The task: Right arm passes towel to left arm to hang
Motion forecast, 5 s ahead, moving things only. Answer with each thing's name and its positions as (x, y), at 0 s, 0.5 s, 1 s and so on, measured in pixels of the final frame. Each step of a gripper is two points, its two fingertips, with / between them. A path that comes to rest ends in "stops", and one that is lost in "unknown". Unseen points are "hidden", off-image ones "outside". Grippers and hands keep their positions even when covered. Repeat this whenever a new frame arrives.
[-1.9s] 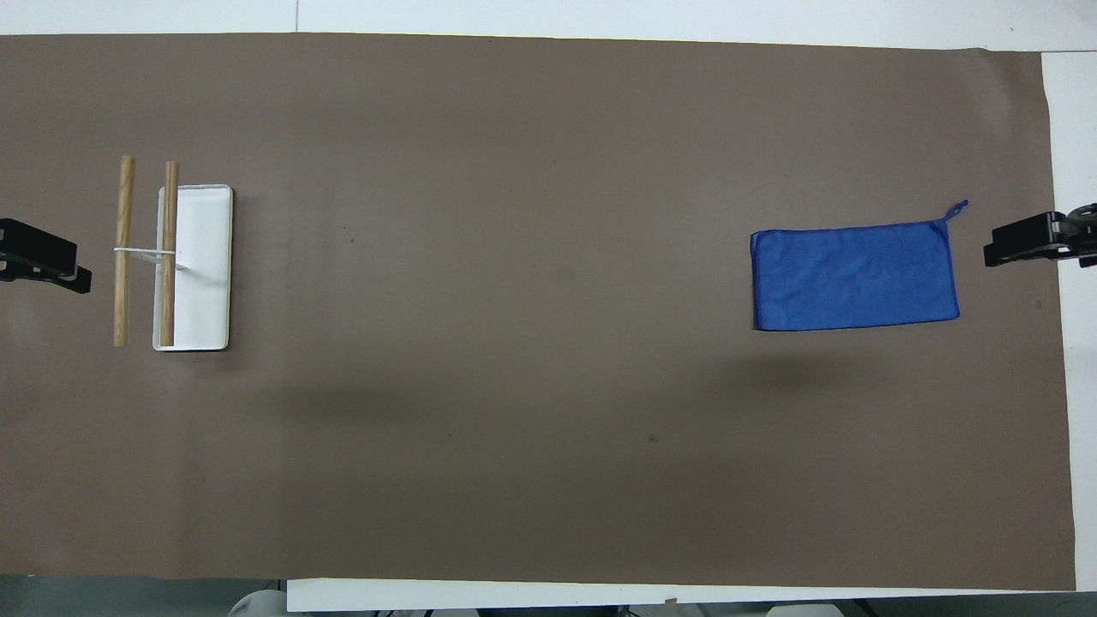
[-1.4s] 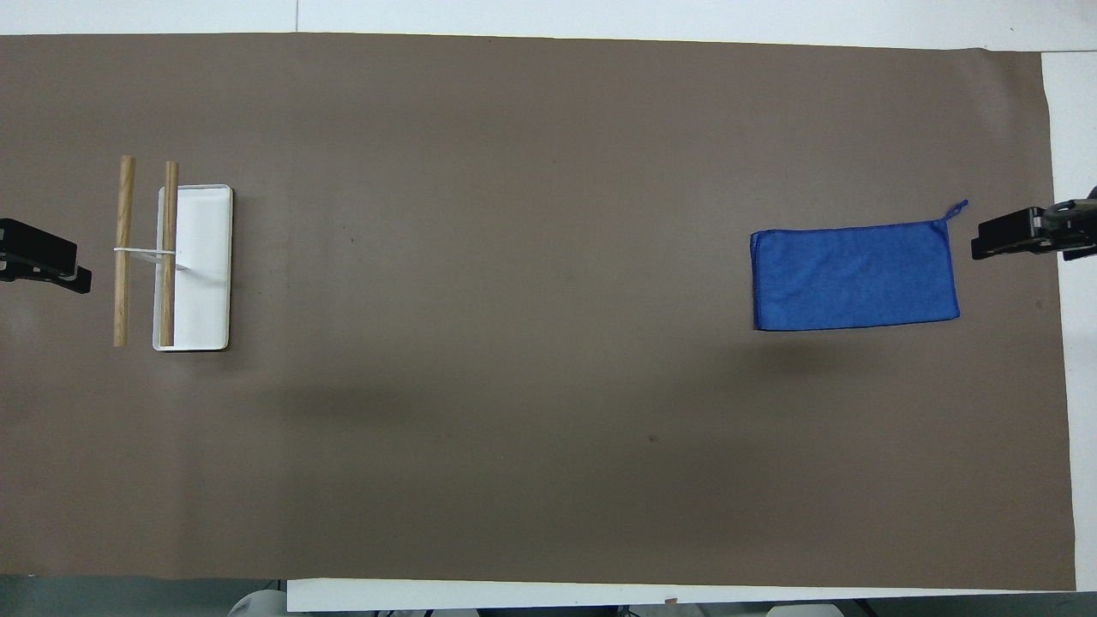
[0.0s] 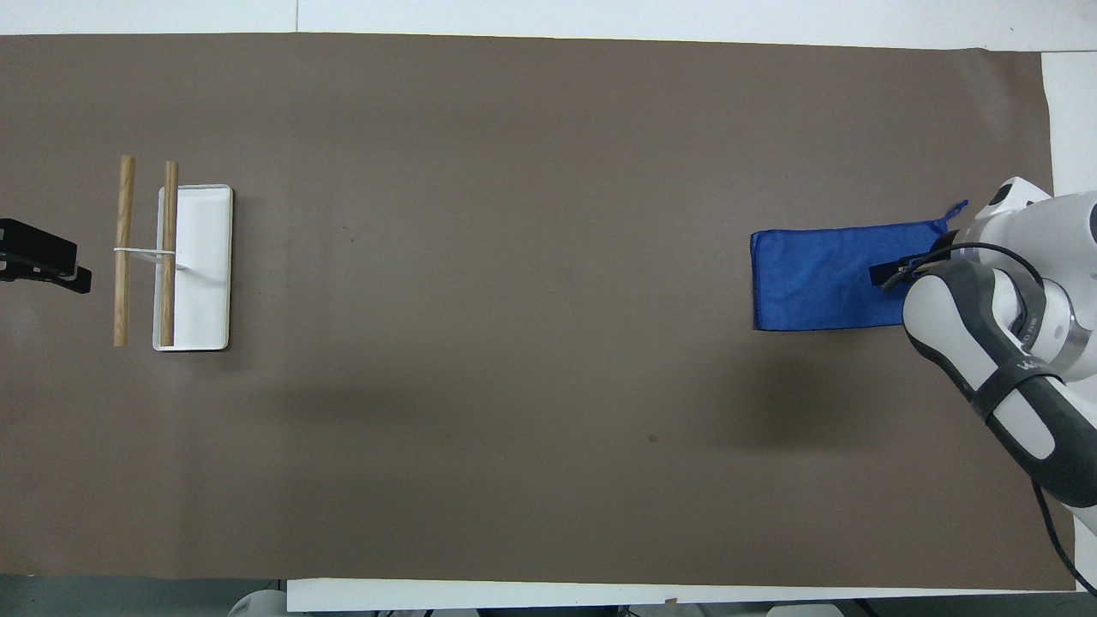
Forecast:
blue towel: (854, 276) (854, 276) (857, 276) (856, 277) (811, 278) (720, 278) (526, 288) (354, 278) (296, 274) (292, 273) (286, 269)
robot's left gripper: (80, 279)/outside (80, 279)/outside (80, 279)/outside (80, 279)/outside (80, 279)/outside (92, 260)/(7, 299) (173, 210)/(155, 293) (214, 225)/(219, 307) (250, 249)/(260, 328) (266, 256)/(274, 310) (270, 274)/(271, 275)
robot's right gripper: (931, 263)/(873, 273) (921, 267)/(869, 276) (909, 270)/(875, 276) (890, 272)/(886, 273) (857, 273)/(853, 273) (735, 254)/(730, 252) (540, 262)/(536, 258) (380, 251)/(377, 246) (319, 243)/(317, 236) (312, 244)/(310, 238) (310, 241)/(308, 235)

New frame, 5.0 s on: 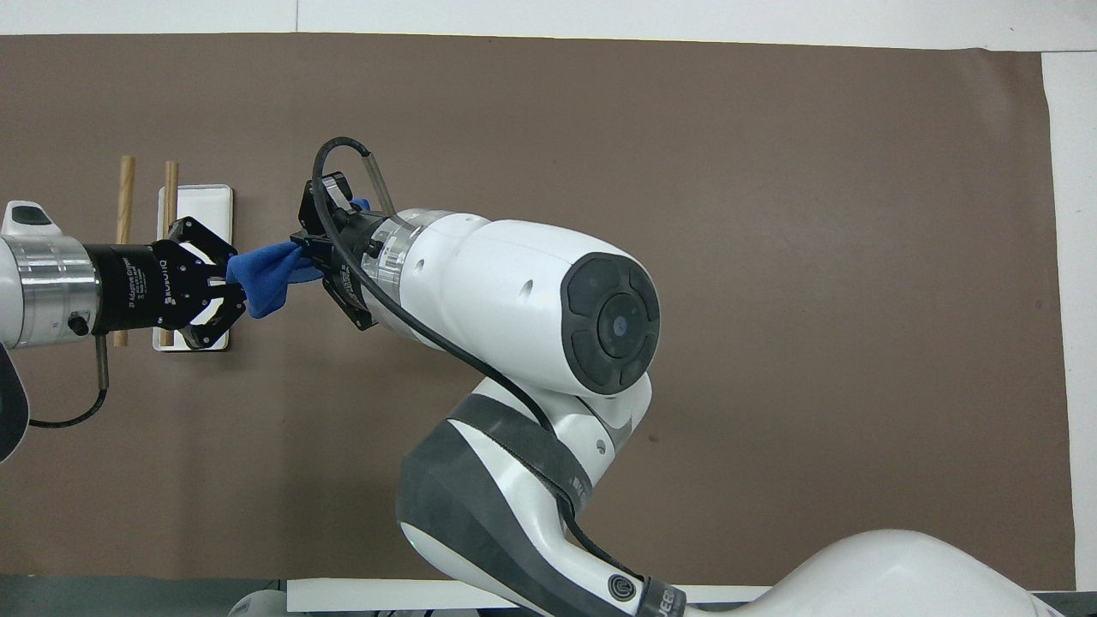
blue towel: (286, 269) (286, 269) (282, 278) (298, 274) (272, 260) (230, 251) (190, 243) (168, 238) (133, 221) (126, 227) (155, 234)
robot's left gripper: (270, 274)/(271, 275) (267, 269)/(267, 271) (267, 269)/(267, 271) (253, 250)/(254, 252) (237, 235)/(237, 237) (168, 204)/(166, 207) (132, 200)/(132, 201) (85, 181)/(84, 181) outside outside (8, 206)/outside
robot's right gripper: (310, 241)/(308, 235) (310, 241)/(308, 235) (317, 262)/(300, 219) (354, 284)/(309, 206) (551, 266)/(484, 236) (789, 256)/(713, 244) (1007, 275)/(927, 266) (1040, 267)/(950, 266) (1037, 267)/(948, 267) (1040, 266)/(949, 266) (1046, 263)/(955, 262)

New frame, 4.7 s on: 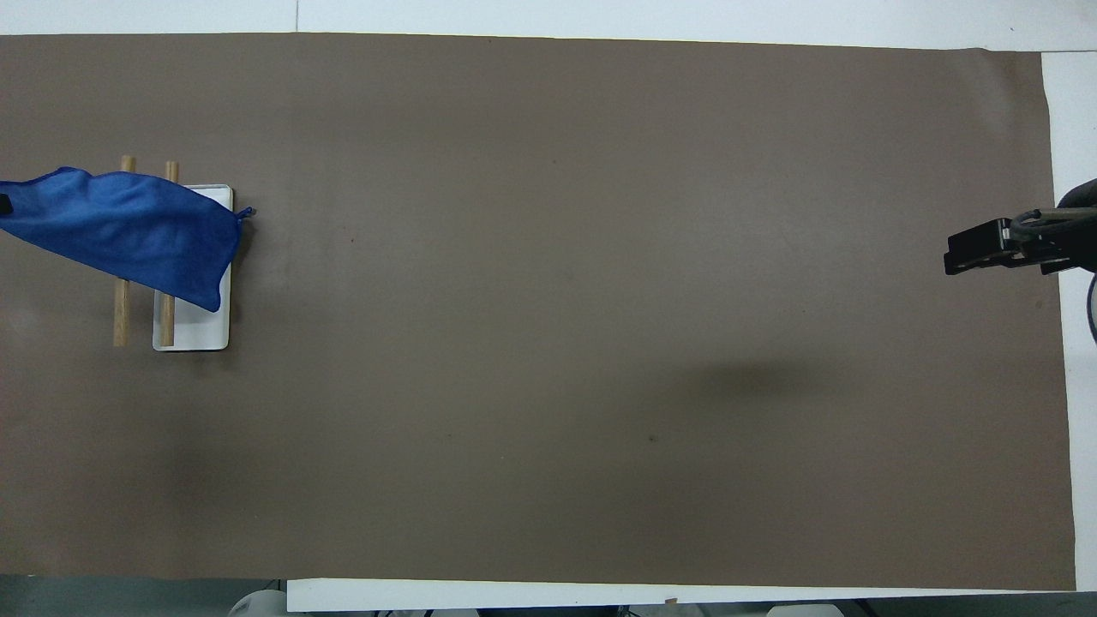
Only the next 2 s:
blue towel: (130, 230) (166, 236) stops
robot's left gripper: (0, 200)/outside outside (27, 254)/outside (102, 265)/(12, 271) (107, 281)/(17, 286)
robot's right gripper: (1042, 265)/(951, 265) (1048, 263)/(957, 262) (1049, 263)/(958, 262) (1050, 263)/(959, 262) (1077, 269)/(985, 264)

